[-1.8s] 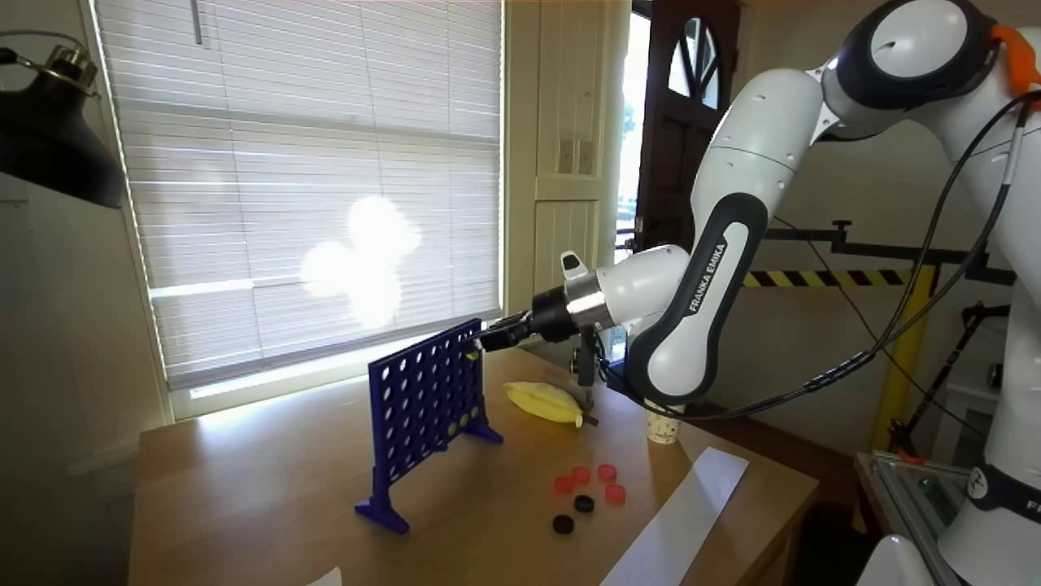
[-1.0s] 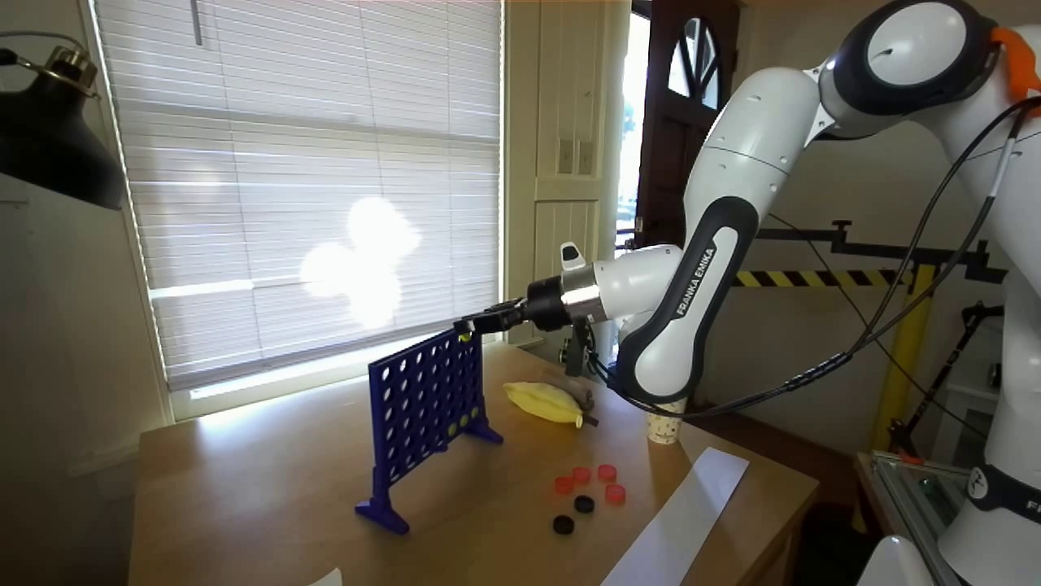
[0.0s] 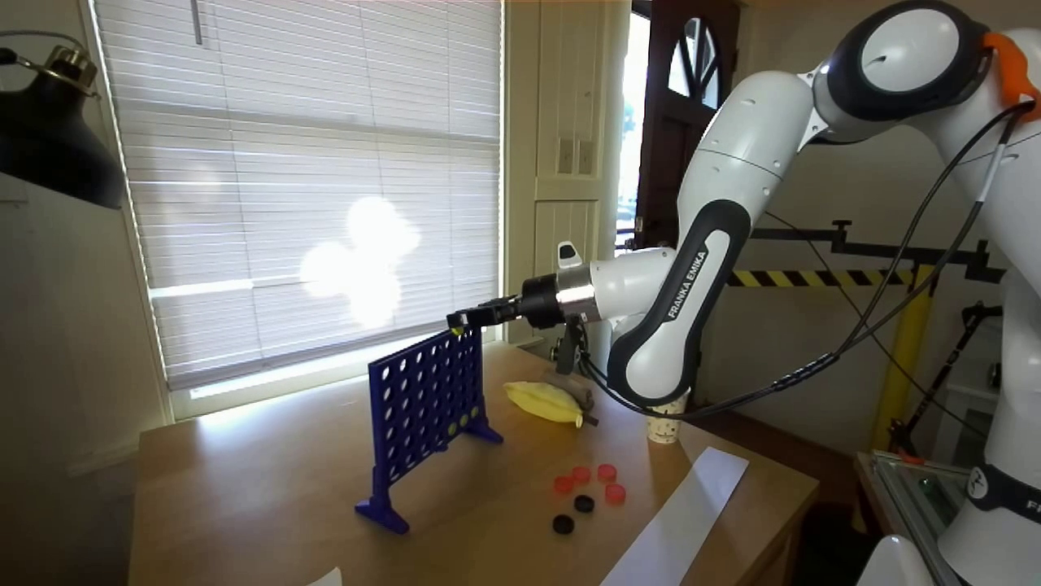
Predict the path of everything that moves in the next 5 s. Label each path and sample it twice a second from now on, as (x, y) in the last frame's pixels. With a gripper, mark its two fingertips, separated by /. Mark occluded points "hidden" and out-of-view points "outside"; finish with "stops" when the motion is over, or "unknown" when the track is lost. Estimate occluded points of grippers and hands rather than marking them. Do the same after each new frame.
yellow game disc: (457, 327) (462, 313) (454, 316) (445, 320) (438, 321) stops
gripper: (457, 319)/(449, 322) (463, 304)/(454, 306) (462, 304)/(451, 308) (451, 312)/(440, 316) (438, 304)/(426, 309) stops

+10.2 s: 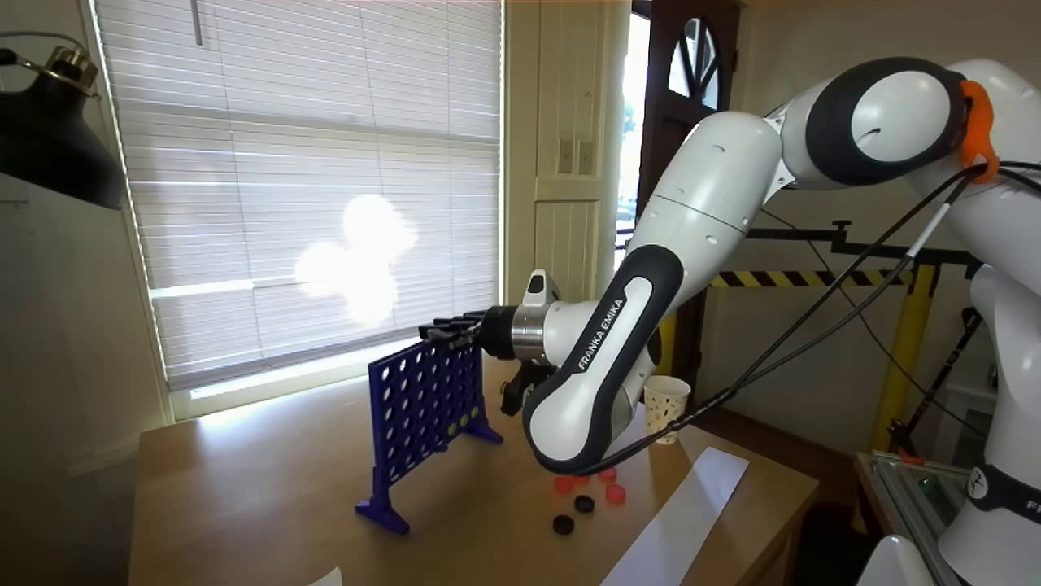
yellow game disc: (431, 337) (431, 337) (438, 425) (439, 438) stops
gripper: (434, 325)/(421, 332) (434, 325)/(421, 332) (444, 324)/(415, 340) (443, 307)/(408, 323) (441, 270)/(403, 279) (465, 298)/(431, 313) (514, 338)/(491, 359) (549, 379)/(533, 405) (571, 392)/(560, 420) (579, 394)/(569, 420) (559, 368)/(545, 388)

